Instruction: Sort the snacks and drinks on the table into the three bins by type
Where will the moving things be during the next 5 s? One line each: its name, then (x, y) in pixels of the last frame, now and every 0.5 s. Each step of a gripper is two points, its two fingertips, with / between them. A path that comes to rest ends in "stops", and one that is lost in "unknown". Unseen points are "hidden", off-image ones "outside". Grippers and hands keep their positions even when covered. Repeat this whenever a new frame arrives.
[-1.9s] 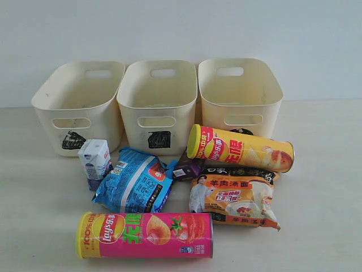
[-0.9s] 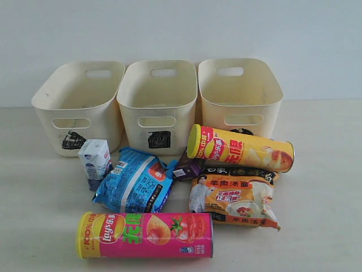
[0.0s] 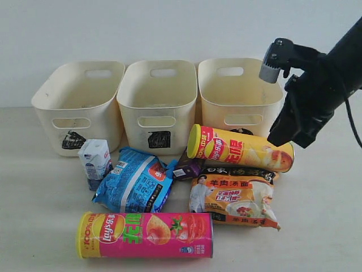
yellow chip can: (240, 148) (240, 148) (240, 148) (240, 147) (242, 147) (245, 148) (247, 149) (248, 133) (213, 116) (157, 85) (102, 54)
robot's right gripper: (270, 140)/(272, 135) (234, 164)/(240, 135) (234, 169)/(236, 137) (232, 166)/(235, 135) (232, 165)/(236, 135) (233, 162)/(237, 134) (232, 161)/(237, 135) (231, 146)/(235, 119) (198, 133)/(203, 102) (117, 92)/(134, 60) (57, 48)/(83, 24)

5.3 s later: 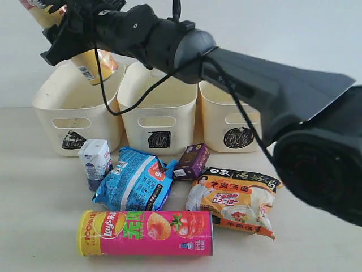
yellow chip can: (69, 35) (78, 51) (87, 67) (86, 86) (71, 105) (65, 104) stops
robot's right gripper: (44, 30)/(71, 9) (56, 38)/(87, 27) (64, 34)/(96, 29) (64, 38)/(101, 30) (26, 31)/(37, 26) (64, 111)/(64, 111) (58, 145)/(58, 145) (123, 190)/(123, 190) (157, 183)/(157, 182) (141, 225)/(158, 174) (135, 250)/(144, 196)

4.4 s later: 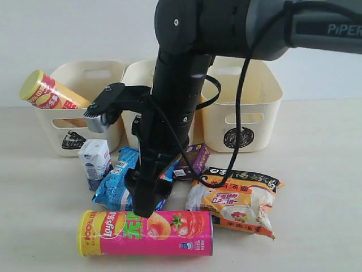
pink chip can: (145, 233) (145, 233) (145, 234) (148, 237) (102, 169) (69, 65) (61, 35) (73, 46) (69, 62) (78, 71) (80, 72)
robot's right gripper: (138, 215)/(156, 165) (140, 253)/(149, 198) (136, 270)/(147, 217) (148, 266)/(155, 229) (98, 206)/(118, 170) (22, 26)/(63, 16) (32, 38)/(66, 25) (60, 53)/(90, 43) (56, 61)/(93, 47) (45, 38)/(84, 25) (39, 55)/(40, 55)

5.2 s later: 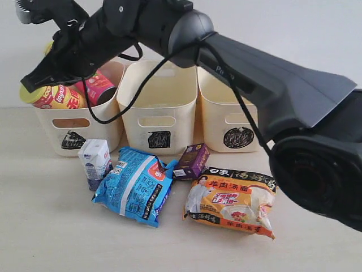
orange noodle packet: (232, 201) (232, 201) (232, 201) (232, 201) (232, 201) (232, 201) (228, 201) (221, 200) (206, 196) (223, 186) (239, 133)
small purple box: (191, 162) (191, 162) (191, 162) (191, 162) (191, 162) (191, 162) (190, 161) (188, 160) (185, 154) (188, 161) (192, 167)
robot's right gripper: (44, 78)/(44, 78) (55, 114)/(55, 114) (131, 173)/(131, 173) (284, 160)/(284, 160) (346, 170)/(346, 170) (280, 176)/(320, 194) (244, 195)/(290, 217) (232, 192)/(267, 215) (223, 204)/(234, 211) (253, 186)/(259, 190) (259, 135)/(263, 139)

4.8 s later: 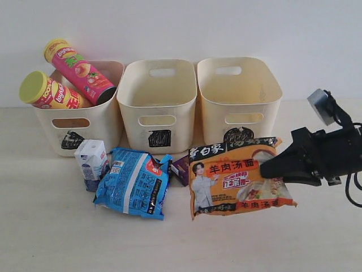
orange noodle packet: (238, 177) (242, 66) (248, 56) (242, 93) (240, 103) stops
robot's right gripper: (260, 170)/(265, 174) (264, 62)/(268, 66) (267, 45)/(273, 48) (236, 58)/(259, 63) (242, 56)/(261, 57) (260, 51)/(260, 51) (250, 108)/(250, 108) (183, 156)/(185, 155) (142, 183)/(189, 198) (130, 187)/(173, 208) (114, 180)/(157, 200)

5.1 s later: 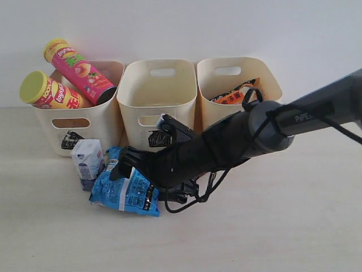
blue snack bag: (128, 181) (120, 177) (134, 181) (155, 185) (159, 186) (157, 186) (155, 189) (157, 189) stops
white and blue milk carton: (89, 164) (78, 163) stops
robot's right gripper: (109, 180)/(153, 199) (132, 193)/(134, 194) (149, 168)/(149, 169) (184, 158)/(184, 158) (151, 166)/(194, 164) (143, 176)/(180, 169) (158, 171)/(158, 171) (170, 154)/(173, 155) (178, 181)/(216, 190) (163, 184)/(204, 202) (151, 179)/(187, 200)

